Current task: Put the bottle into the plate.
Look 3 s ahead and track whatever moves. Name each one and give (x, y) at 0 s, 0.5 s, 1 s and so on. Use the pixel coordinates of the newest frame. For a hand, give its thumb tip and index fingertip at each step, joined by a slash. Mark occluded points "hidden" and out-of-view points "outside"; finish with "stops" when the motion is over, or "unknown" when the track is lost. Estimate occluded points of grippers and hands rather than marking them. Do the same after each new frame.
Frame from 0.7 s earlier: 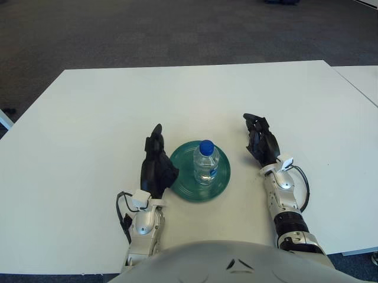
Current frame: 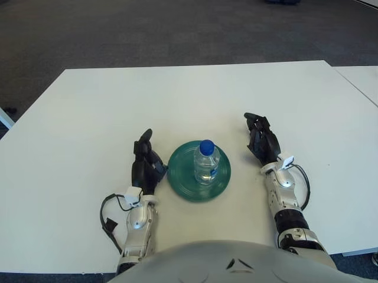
left robot hand: (152, 151)/(150, 130) (154, 143)/(154, 123) (154, 143)/(154, 123) (153, 144)/(153, 126) (152, 148)/(151, 129) (151, 151)/(150, 131) (152, 153)/(151, 133)
right robot hand: (253, 130)/(245, 114) (255, 130)/(246, 114) (255, 132)/(245, 115) (256, 135)/(246, 118) (258, 140)/(248, 121) (259, 143)/(250, 124) (260, 146)/(250, 126)

